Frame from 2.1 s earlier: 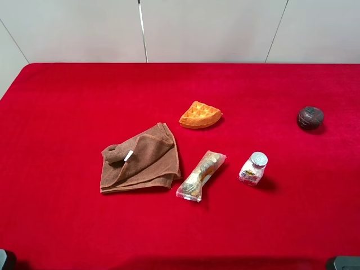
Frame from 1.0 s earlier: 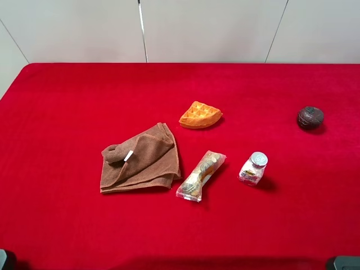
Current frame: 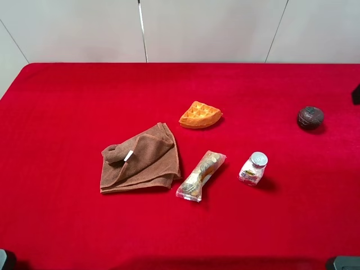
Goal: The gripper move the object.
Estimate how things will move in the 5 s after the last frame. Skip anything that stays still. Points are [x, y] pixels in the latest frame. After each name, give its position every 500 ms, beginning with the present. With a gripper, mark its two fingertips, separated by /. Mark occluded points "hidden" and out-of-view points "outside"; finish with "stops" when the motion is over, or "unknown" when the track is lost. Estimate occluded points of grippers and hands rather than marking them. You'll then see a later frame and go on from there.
dark purple round fruit: [310, 118] [310, 118] [310, 118] [310, 118] [310, 118] [310, 118] [310, 118] [310, 118] [311, 118] [316, 109] [301, 100]
black robot gripper: [354, 103]/[359, 102] [329, 88]/[359, 86] [308, 91]/[352, 89] [301, 106]/[343, 106] [294, 115]/[333, 117] [292, 121]/[327, 122] [293, 123]/[323, 124] [295, 125]/[320, 126] [295, 124]/[321, 126] [299, 116]/[326, 118] [284, 109]/[312, 109]

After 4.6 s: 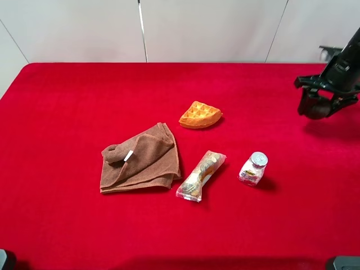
dark purple round fruit: [317, 107] [299, 100] [282, 92] [255, 84] [217, 76] [189, 75] [173, 81] [162, 88] [164, 93] stops
black robot gripper: [300, 114]/[327, 116] [282, 108]/[310, 108] [265, 102]/[293, 99] [239, 96]/[266, 91] [203, 89]/[228, 83] [176, 88]/[200, 82] [161, 93]/[183, 87] [150, 98]/[172, 93] [153, 104]/[174, 98] stops

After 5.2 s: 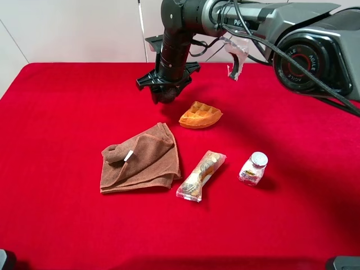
black robot gripper: [155, 103]/[175, 96] [150, 106]/[181, 93] [152, 100]/[184, 88] [151, 90]/[185, 77] [150, 74]/[186, 62] [159, 67]/[199, 54] [179, 73]/[223, 57] [207, 85]/[255, 67] [243, 104]/[295, 84] [290, 132]/[343, 111] outside

